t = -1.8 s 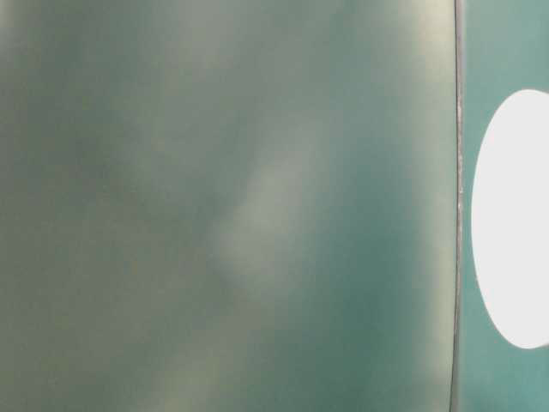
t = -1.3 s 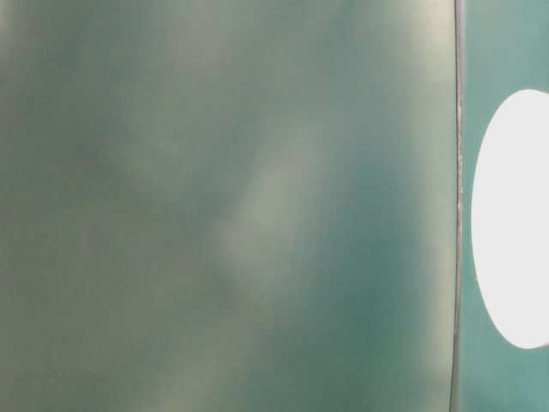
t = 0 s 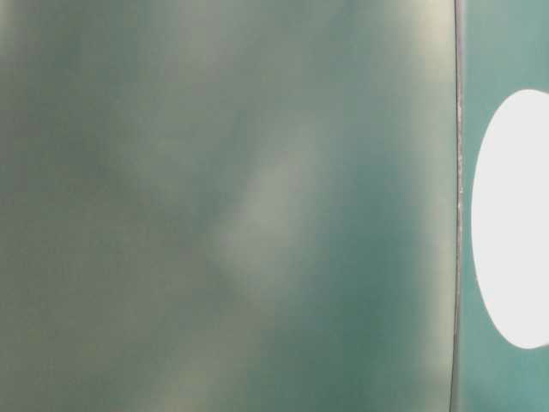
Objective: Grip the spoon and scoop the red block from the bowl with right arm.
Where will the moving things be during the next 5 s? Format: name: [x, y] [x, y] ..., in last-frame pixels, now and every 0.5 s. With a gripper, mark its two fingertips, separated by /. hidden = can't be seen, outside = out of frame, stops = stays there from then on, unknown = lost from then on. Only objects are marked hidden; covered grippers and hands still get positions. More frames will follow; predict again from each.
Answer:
red plastic spoon: hidden hidden hidden [475, 21] [385, 30] [363, 51] [386, 81] [421, 112] [459, 131] [496, 119] [509, 136]
black robot gripper: outside outside outside outside outside outside outside outside [398, 91]/[395, 106] [444, 93]/[442, 107] [469, 116]/[468, 130]

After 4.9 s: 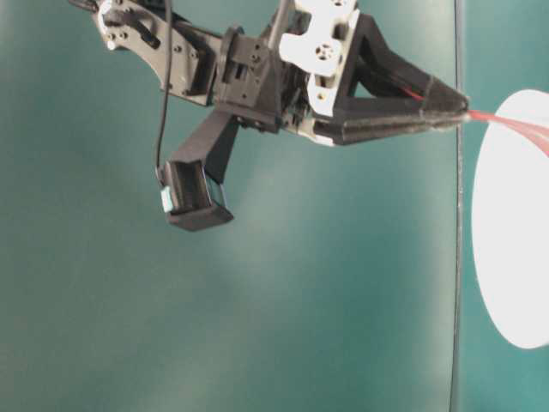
red plastic spoon: [508, 124] [513, 176] [511, 198] [509, 215] [508, 212] [507, 214] [516, 193] [517, 189] [517, 194] [519, 198] [520, 203]
small orange-red block: hidden hidden hidden [546, 291] [546, 295] [542, 296] [547, 279] [546, 282] [544, 287] [543, 290] [542, 294]
black robot gripper: [468, 104]/[467, 118] [474, 155]/[472, 167] [466, 173]/[465, 184] [459, 186]/[458, 195] [458, 181]/[456, 189] [455, 177]/[454, 186] [476, 161]/[473, 171] [477, 155]/[473, 165] [477, 157]/[472, 167] [481, 160]/[477, 170] [486, 164]/[482, 172]

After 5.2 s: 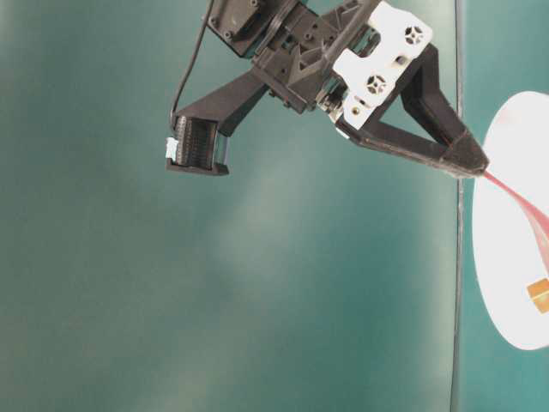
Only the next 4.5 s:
red plastic spoon: [521, 204] [511, 220] [505, 210] [494, 183] [488, 158] [478, 157] [467, 165] [425, 177] [384, 173] [345, 165]
small orange-red block: [541, 295] [531, 297] [523, 279] [504, 250] [495, 218] [482, 219] [469, 227] [425, 239] [383, 235] [344, 226]
black robot gripper: [488, 165]/[484, 173] [477, 177]/[472, 187] [472, 165]/[466, 175] [463, 130]/[454, 140] [457, 95]/[448, 106] [448, 94]/[439, 105] [438, 102]/[428, 113] [398, 113]/[389, 123] [357, 106]/[347, 116] [317, 95]/[306, 105]

